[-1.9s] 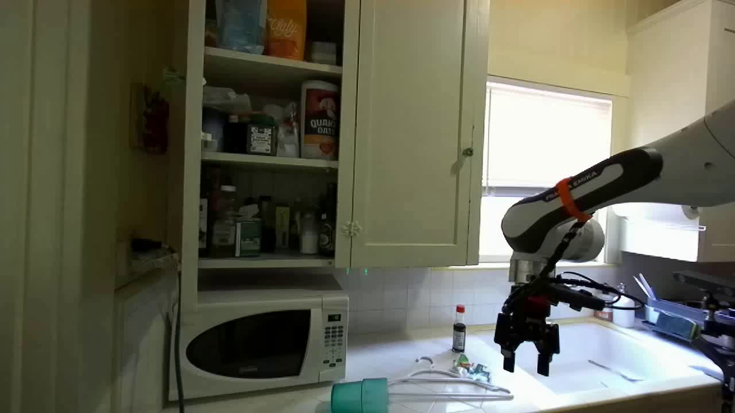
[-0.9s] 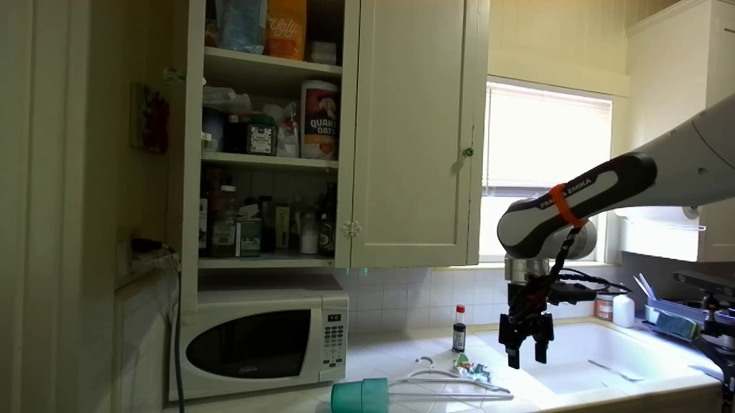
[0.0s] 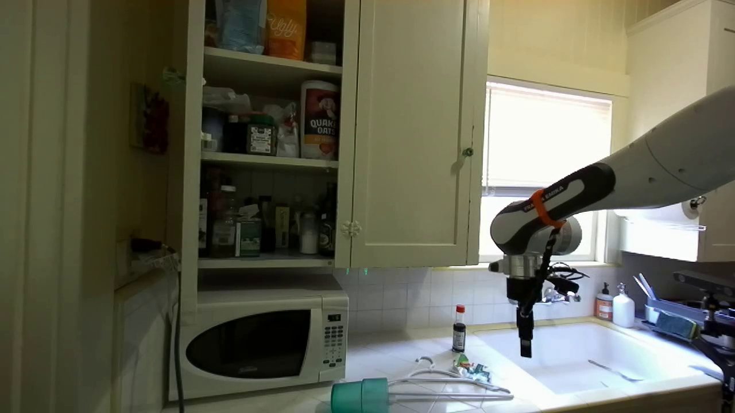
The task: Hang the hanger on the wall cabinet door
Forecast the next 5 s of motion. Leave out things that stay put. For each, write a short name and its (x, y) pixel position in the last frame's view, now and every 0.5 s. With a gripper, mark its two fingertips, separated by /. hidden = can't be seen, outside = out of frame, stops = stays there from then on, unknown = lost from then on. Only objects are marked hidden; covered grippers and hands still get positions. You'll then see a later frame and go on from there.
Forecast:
gripper: (526, 345)/(527, 357) (515, 341)/(522, 355) (487, 349)/(504, 364) (478, 347)/(493, 363) (467, 361)/(481, 377) (450, 368)/(458, 385) (446, 367)/(454, 385) (436, 375)/(444, 394) (438, 388)/(444, 404) (441, 391)/(443, 397) (443, 392)/(444, 395)

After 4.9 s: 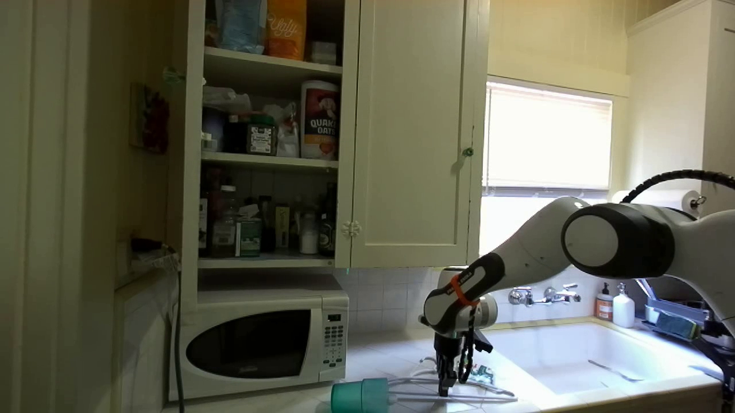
white plastic hanger: (446, 383) (446, 384) (446, 384) (445, 383) (444, 382) (444, 371) (452, 358) (473, 352) (485, 342) (489, 329) (492, 316)
gripper: (443, 392)/(444, 395) (441, 387)/(446, 400) (442, 383)/(450, 402) (444, 391)/(448, 401) (444, 393)/(446, 396) (444, 382)/(445, 385) (452, 370)/(453, 373) (471, 368)/(471, 372) (479, 358)/(479, 362) (500, 349)/(502, 353) (505, 341)/(507, 346)

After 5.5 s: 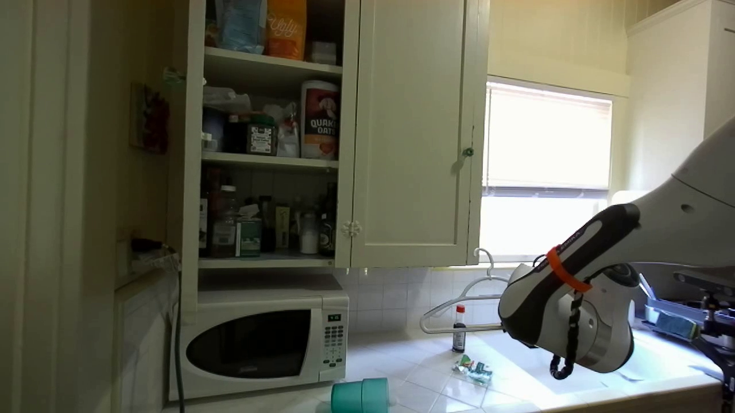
white plastic hanger: (495, 302) (506, 243) (521, 189) (508, 180) (500, 201) (492, 202) (484, 188) (479, 175) (477, 173) (476, 181) (480, 184)
gripper: (503, 325)/(504, 330) (505, 272)/(506, 277) (514, 210)/(513, 214) (501, 199)/(500, 203) (503, 219)/(502, 223) (484, 224)/(484, 228) (479, 197)/(479, 201) (481, 191)/(482, 195) (475, 188)/(475, 192) (475, 197)/(475, 201) (478, 204)/(479, 208)

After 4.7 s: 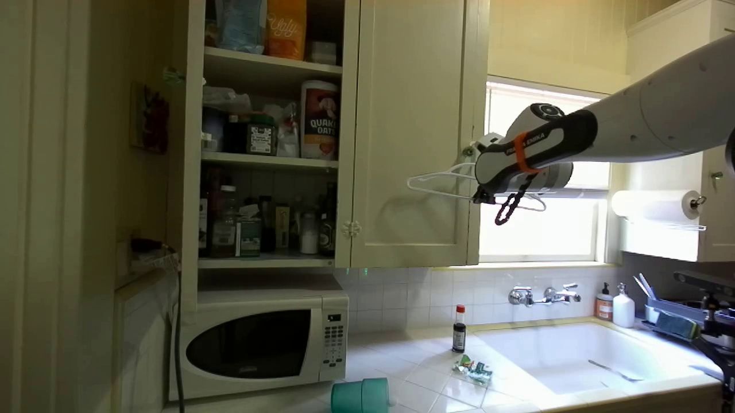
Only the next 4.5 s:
white plastic hanger: (477, 184) (481, 185) (479, 186) (477, 187) (475, 189) (473, 189) (472, 190) (471, 194) stops
gripper: (475, 200)/(476, 203) (481, 205)/(482, 208) (484, 200)/(484, 204) (484, 202)/(485, 206) (483, 209)/(484, 212) (485, 209)/(486, 213) (489, 209)/(493, 218) (482, 208)/(492, 231) (477, 203)/(485, 229) (491, 225)/(500, 253)

